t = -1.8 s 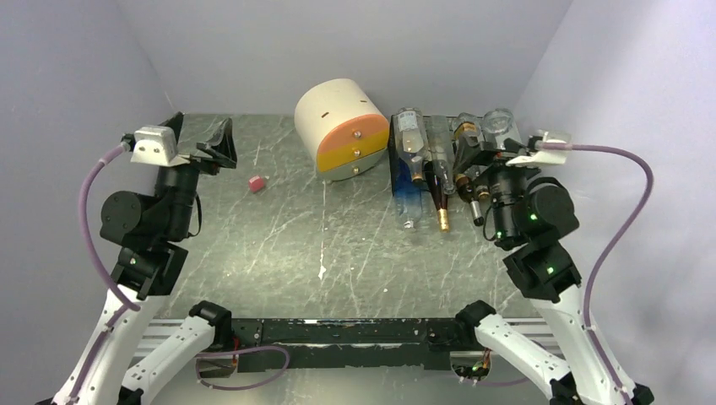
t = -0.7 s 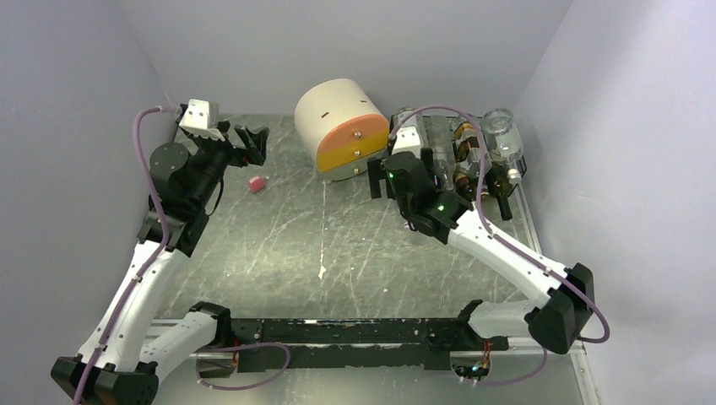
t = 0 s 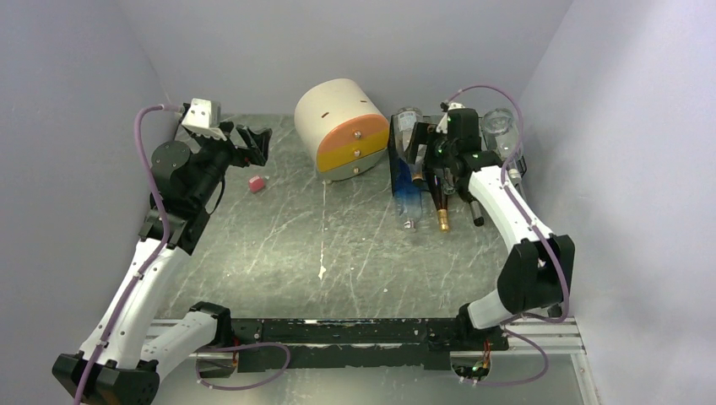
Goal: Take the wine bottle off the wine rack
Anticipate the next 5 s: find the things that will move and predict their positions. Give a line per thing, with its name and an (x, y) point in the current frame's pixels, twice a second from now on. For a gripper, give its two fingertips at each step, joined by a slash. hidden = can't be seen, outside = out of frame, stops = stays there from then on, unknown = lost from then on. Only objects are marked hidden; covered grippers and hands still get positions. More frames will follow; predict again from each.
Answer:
clear bottle with dark cap: (411, 139) (411, 139) (411, 139) (411, 139) (411, 142) (414, 146) (419, 147) (416, 150) (412, 153) (374, 186) (361, 218)
robot's left gripper: (234, 123)/(269, 130) (236, 124)/(272, 131) (237, 124)/(272, 131) (237, 124)/(272, 131) (237, 124)/(272, 131) (237, 124)/(272, 131) (237, 124)/(272, 131) (249, 128)/(282, 136) (256, 131)/(288, 141) (297, 143)/(320, 166) (358, 213)/(360, 250)
robot's right gripper: (406, 154)/(436, 158) (404, 163)/(427, 168) (400, 168)/(413, 173) (399, 169)/(409, 174) (400, 170)/(407, 176) (400, 173)/(405, 179) (406, 172)/(410, 179) (409, 171)/(415, 177) (405, 184)/(411, 188) (370, 222)/(378, 225) (367, 251)/(375, 254)

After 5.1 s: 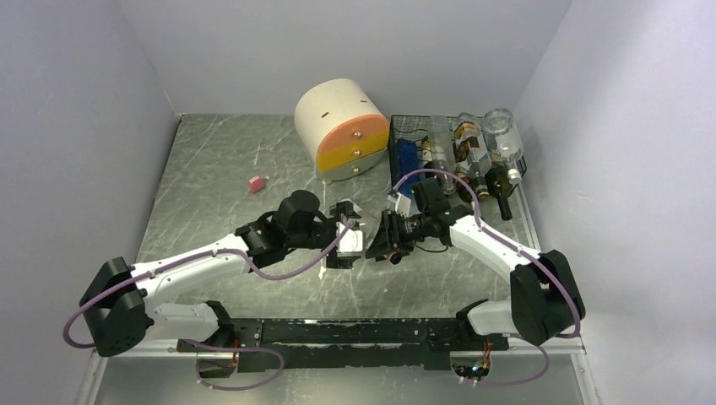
clear bottle with dark cap: (360, 227) (359, 228) (358, 226) (358, 223) (355, 223) (341, 226) (315, 217) (286, 184) (276, 174) stops
robot's left gripper: (361, 219)/(360, 256) (366, 223)/(361, 258) (368, 227)/(364, 258) (371, 222)/(369, 250) (367, 225)/(367, 242) (356, 221)/(357, 237) (326, 194)/(334, 207) (284, 153)/(297, 159) (272, 137)/(285, 140) (270, 143)/(283, 147) (242, 114)/(279, 120)
robot's right gripper: (367, 255)/(375, 257) (365, 257)/(372, 259) (361, 255)/(369, 257) (355, 243)/(364, 244) (353, 235)/(361, 236) (367, 198)/(390, 195) (402, 181)/(430, 182) (404, 182)/(433, 184) (406, 186)/(435, 187) (402, 189)/(430, 191) (403, 192)/(432, 194)

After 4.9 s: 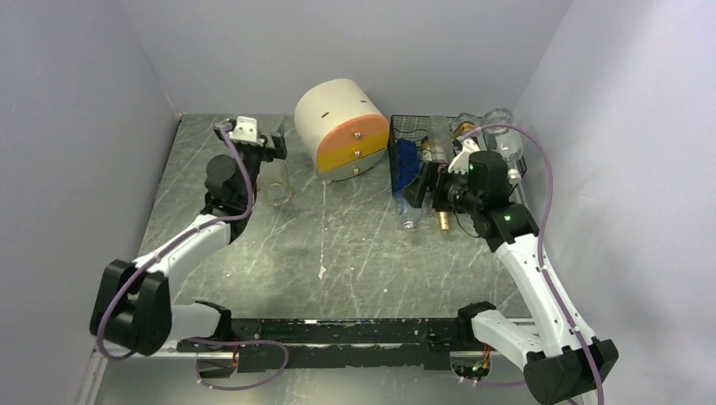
slim clear glass bottle: (442, 151) (442, 151) (442, 151) (442, 151) (442, 151) (441, 151) (423, 155) (420, 156) (417, 159) stops
robot's left gripper: (246, 118)/(282, 125) (245, 101)/(284, 116) (278, 125)/(313, 150) (285, 132)/(318, 158) (286, 135)/(319, 161) (288, 137)/(320, 162) (290, 137)/(322, 163) (293, 139)/(324, 165) stops
robot's right gripper: (403, 192)/(431, 194) (424, 188)/(457, 193) (434, 184)/(465, 191) (438, 187)/(458, 193) (435, 181)/(452, 186) (433, 177)/(441, 181) (425, 173)/(430, 178) (419, 180)/(424, 185) (412, 191)/(417, 195) (408, 182)/(421, 192) (407, 175)/(419, 187)

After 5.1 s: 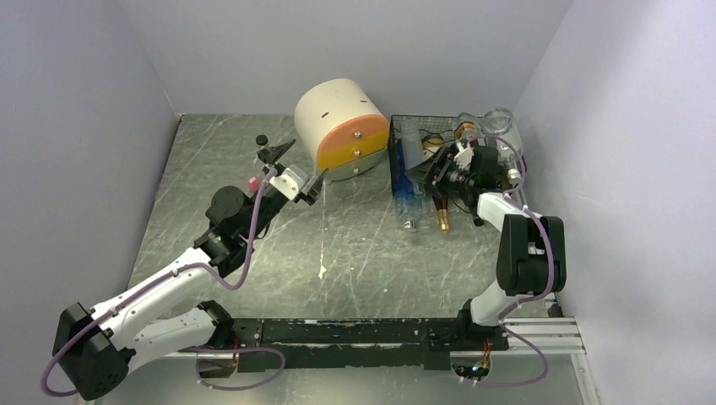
slim clear glass bottle: (414, 154) (413, 153) (414, 153) (414, 162) (427, 155) (431, 154) (415, 174) (387, 201) (371, 216) (367, 224) (365, 226)
robot's left gripper: (297, 140)/(327, 167) (298, 141)/(328, 168) (299, 141)/(329, 168) (299, 142)/(329, 169) (300, 142)/(330, 169) (306, 145)/(334, 174) (341, 170)/(360, 204) (361, 192)/(371, 229) (366, 212)/(369, 247) (374, 224)/(374, 257) (375, 228)/(375, 251)
robot's right gripper: (407, 172)/(419, 184) (407, 167)/(416, 178) (409, 167)/(416, 176) (410, 172)/(414, 183) (428, 164)/(429, 175) (433, 166)/(435, 176) (423, 188)/(427, 198) (384, 216)/(392, 224) (373, 231)/(382, 235) (368, 240)/(378, 243) (364, 244)/(376, 245)

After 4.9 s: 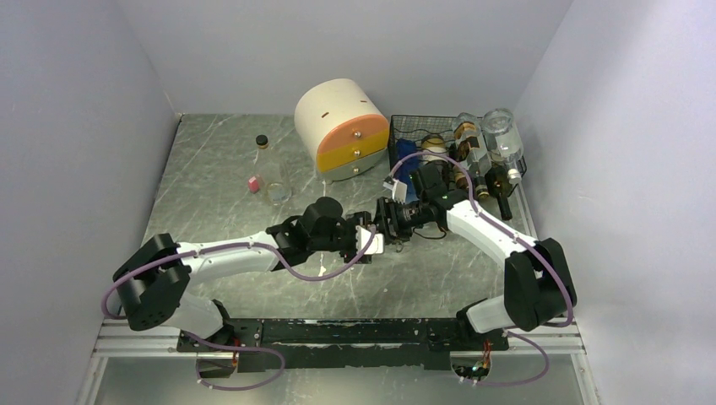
slim clear glass bottle: (365, 226) (364, 226) (356, 213) (348, 199) (314, 178) (306, 170) (305, 173) (304, 176) stops
robot's left gripper: (376, 227)/(375, 252) (378, 225)/(378, 247) (373, 223)/(373, 245) (348, 183)/(361, 201) (305, 156)/(325, 165) (296, 154)/(314, 161) (298, 158)/(316, 165) (296, 162)/(314, 168) (290, 161)/(308, 165) (275, 153)/(307, 157) (262, 134)/(298, 140)
robot's right gripper: (364, 244)/(376, 245) (366, 240)/(381, 240) (383, 211)/(408, 210) (429, 169)/(460, 174) (419, 173)/(448, 180) stops

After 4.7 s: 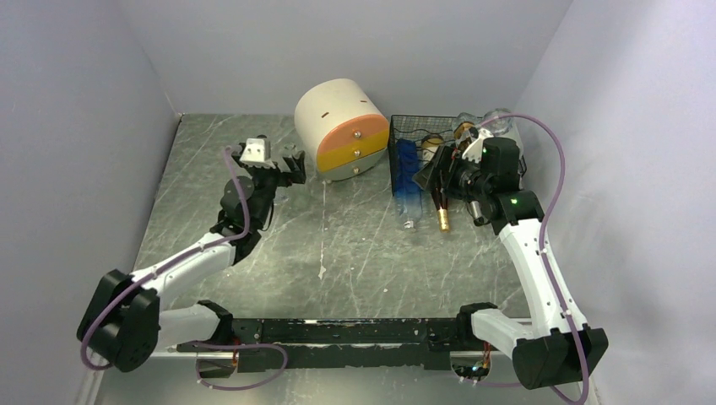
clear bottle with gold label: (470, 145) (470, 145) (470, 145) (470, 145) (470, 145) (470, 146) (469, 151) (469, 155) (463, 159) (456, 161) (451, 162)
robot's left gripper: (270, 148)/(303, 151) (266, 134)/(304, 144) (278, 139)/(315, 154) (283, 141)/(318, 156) (288, 143)/(322, 159) (290, 144)/(324, 160) (292, 144)/(326, 161) (295, 145)/(328, 163) (299, 146)/(331, 164) (303, 148)/(335, 167) (307, 149)/(339, 170)
robot's right gripper: (415, 177)/(443, 184) (427, 173)/(457, 182) (470, 172)/(500, 189) (468, 166)/(492, 182) (465, 172)/(481, 181) (465, 177)/(473, 182) (461, 174)/(468, 179) (463, 176)/(468, 182) (458, 177)/(461, 183) (460, 179)/(463, 186) (455, 178)/(457, 185)

